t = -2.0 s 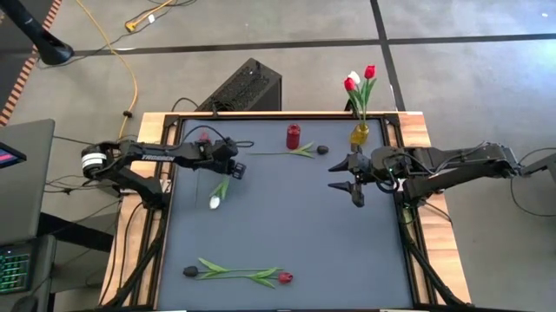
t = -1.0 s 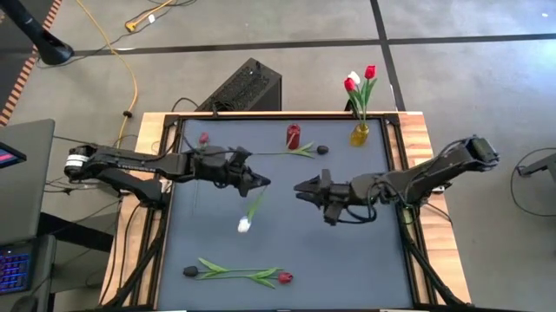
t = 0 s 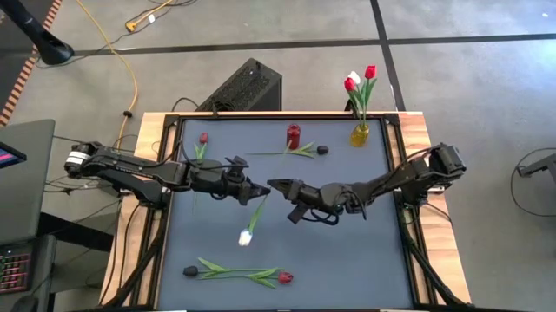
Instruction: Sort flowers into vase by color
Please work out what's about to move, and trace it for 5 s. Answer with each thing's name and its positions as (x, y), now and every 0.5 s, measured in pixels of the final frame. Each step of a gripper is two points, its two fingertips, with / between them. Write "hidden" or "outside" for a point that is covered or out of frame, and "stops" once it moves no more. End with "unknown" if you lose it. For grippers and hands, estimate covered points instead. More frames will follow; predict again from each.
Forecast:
white tulip: (259, 207) (259, 208) (274, 192) (293, 171) (316, 149) (354, 119) (388, 94) (397, 92) (395, 91) (389, 91) (383, 92)
robot's left gripper: (270, 191)/(270, 191) (270, 191)/(270, 191) (268, 187)/(269, 189) (249, 163)/(251, 167) (250, 171)/(251, 176) stops
robot's right gripper: (271, 182)/(268, 180) (270, 182)/(269, 181) (271, 189)/(271, 189) (285, 188)/(285, 187) (329, 150)/(329, 150) (367, 123)/(367, 122) (374, 109)/(374, 109) (379, 106)/(380, 106) (377, 105)/(378, 105) (374, 107)/(374, 107) (367, 111)/(368, 111)

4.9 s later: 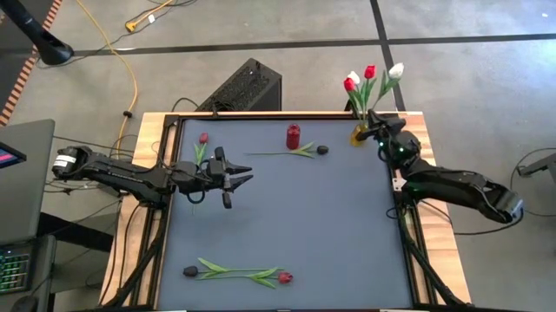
white tulip: (384, 92) (377, 94) (370, 96) (364, 98) stops
robot's left gripper: (252, 170)/(253, 175) (252, 170)/(253, 175) (252, 173)/(253, 178) (253, 175)/(253, 181) (253, 176)/(253, 181) (253, 184)/(252, 190) (253, 212)/(252, 218) (247, 246)/(247, 252) (238, 273)/(238, 279) (237, 266)/(238, 272) (235, 263)/(236, 268)
robot's right gripper: (368, 110)/(369, 110) (364, 113)/(366, 113) (362, 116)/(367, 115) (358, 117)/(367, 115) (355, 119)/(363, 115) (338, 145)/(340, 136) (317, 201)/(316, 188) (312, 253)/(307, 240) (314, 275)/(309, 262) (318, 279)/(312, 266) (315, 275)/(310, 263)

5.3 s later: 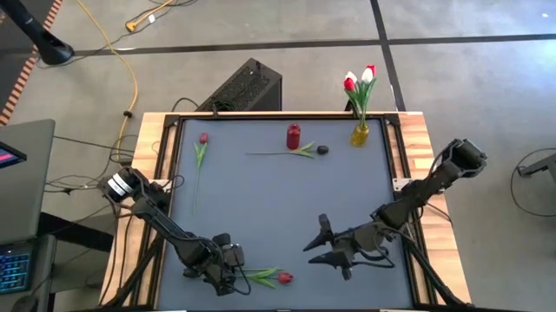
black tulip: (218, 270) (219, 269) (221, 268) (230, 244) (241, 220) (251, 219) (255, 219) (258, 223) (264, 230) (273, 168) (286, 102)
robot's left gripper: (233, 263)/(234, 269) (230, 268)/(230, 273) (232, 265)/(232, 265) (248, 234)/(248, 234) (256, 209)/(256, 209) (266, 207)/(266, 207) (266, 207)/(266, 207) (268, 206)/(269, 207) (260, 177)/(261, 180) (250, 171)/(251, 174) (241, 174)/(242, 177)
robot's right gripper: (308, 262)/(303, 250) (297, 233)/(294, 221) (297, 234)/(295, 222) (295, 226)/(292, 215) (291, 210)/(289, 202) (280, 197)/(278, 189) (276, 195)/(275, 191) (275, 201)/(275, 201) (279, 216)/(279, 216) (286, 165)/(286, 165) (284, 123)/(284, 123)

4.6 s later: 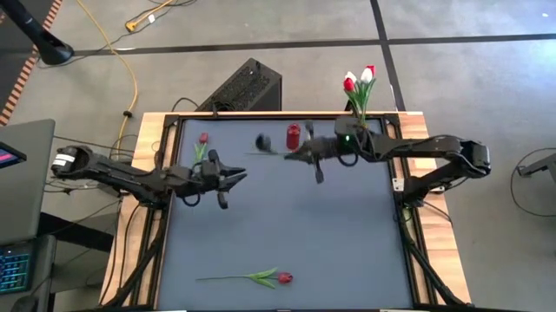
black tulip: (275, 152) (289, 89) (292, 87) (295, 84) (295, 84) (293, 88) (291, 95) (288, 107) (283, 112) stops
robot's left gripper: (246, 170)/(247, 174) (242, 175)/(242, 178) (242, 176)/(243, 180) (242, 177)/(243, 181) (242, 178)/(243, 182) (242, 178)/(243, 182) (242, 178)/(243, 182) (243, 180)/(243, 183) (243, 180)/(243, 183) (243, 182)/(244, 185) (231, 160)/(234, 162)
robot's right gripper: (285, 156)/(285, 156) (289, 115)/(289, 115) (294, 106)/(294, 106) (293, 107)/(293, 107) (293, 110)/(293, 110) (293, 110)/(293, 110) (293, 112)/(294, 110) (292, 119)/(295, 114) (299, 128)/(304, 120) (299, 162)/(301, 151) (301, 191)/(300, 179)

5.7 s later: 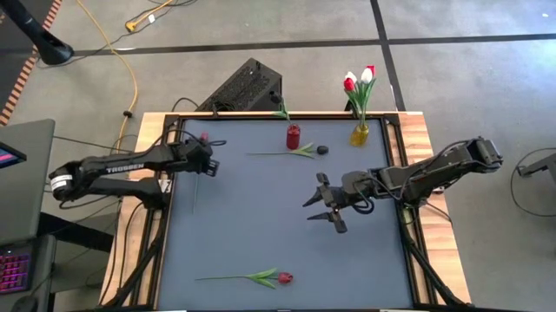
dark red tulip: (200, 159) (200, 159) (210, 155) (227, 147) (243, 145) (248, 168) (262, 178) (267, 181) (268, 182) (267, 178) (274, 179)
robot's left gripper: (199, 160)/(207, 163) (195, 164)/(204, 166) (196, 169)/(201, 171) (213, 162)/(213, 162) (243, 155)/(243, 155) (250, 178)/(250, 179) (264, 189)/(264, 190) (267, 192)/(267, 192) (268, 191)/(268, 191) (268, 187)/(268, 187) (269, 186)/(269, 188)
robot's right gripper: (307, 219)/(303, 206) (306, 218)/(302, 205) (305, 215)/(302, 203) (305, 219)/(301, 206) (303, 217)/(299, 204) (281, 208)/(278, 196) (262, 210)/(259, 197) (266, 210)/(264, 198) (264, 201)/(263, 188) (262, 195)/(262, 186) (264, 190)/(264, 190)

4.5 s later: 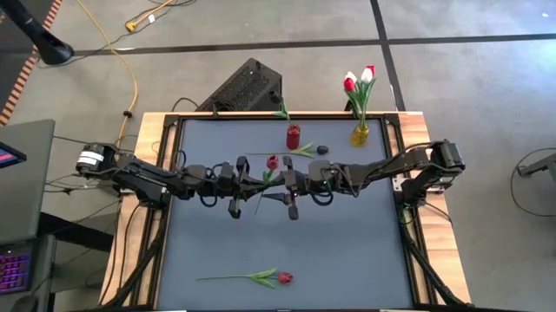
dark red tulip: (267, 178) (274, 179) (294, 157) (308, 120) (307, 99) (299, 103) (301, 110) (304, 114) stops
robot's left gripper: (268, 187)/(268, 187) (269, 186)/(269, 188) (257, 171)/(258, 181) (247, 159)/(252, 168) (247, 160)/(252, 169) (247, 160)/(252, 169) (248, 160)/(252, 169) (248, 160)/(252, 169) (251, 167)/(254, 177) (247, 212)/(245, 222) (232, 267)/(228, 278)
robot's right gripper: (262, 195)/(262, 186) (264, 190)/(264, 190) (288, 171)/(288, 170) (307, 122)/(308, 122) (303, 109)/(303, 109) (298, 112)/(299, 112) (297, 118)/(299, 115) (311, 129)/(316, 123) (309, 164)/(312, 156) (303, 210)/(303, 200) (294, 249)/(292, 238)

